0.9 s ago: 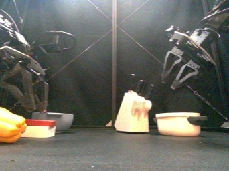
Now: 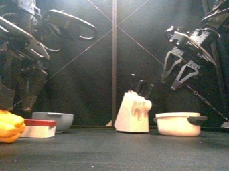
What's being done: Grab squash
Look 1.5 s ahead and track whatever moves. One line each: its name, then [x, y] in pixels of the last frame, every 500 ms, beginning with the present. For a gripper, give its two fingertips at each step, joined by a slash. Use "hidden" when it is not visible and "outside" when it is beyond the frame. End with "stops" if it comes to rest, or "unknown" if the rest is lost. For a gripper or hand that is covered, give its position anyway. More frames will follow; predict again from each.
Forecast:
left gripper: [6, 112]/[26, 112] [2, 112]/[19, 111] [0, 120]/[13, 118] [0, 135]/[6, 131]

